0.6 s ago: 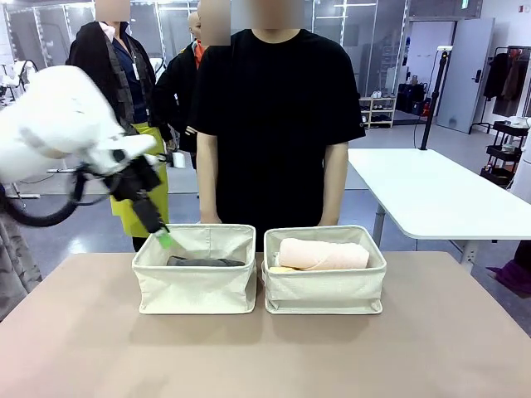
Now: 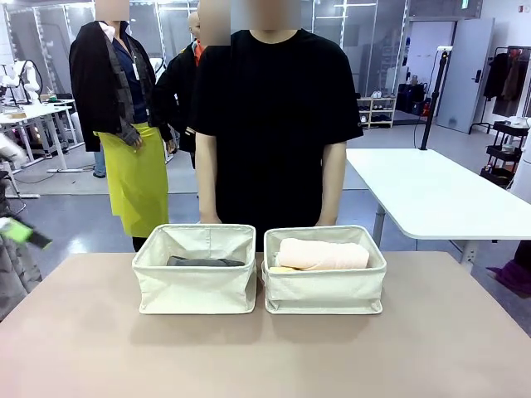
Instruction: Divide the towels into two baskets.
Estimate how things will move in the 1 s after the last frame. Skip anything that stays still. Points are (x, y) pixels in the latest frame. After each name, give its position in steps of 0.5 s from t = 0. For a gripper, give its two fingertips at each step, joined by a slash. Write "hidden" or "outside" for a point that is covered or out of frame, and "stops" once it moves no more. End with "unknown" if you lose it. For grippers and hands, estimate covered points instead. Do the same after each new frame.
robot's left gripper: (32, 238)/(53, 243) outside/(10, 282) outside/(16, 285)

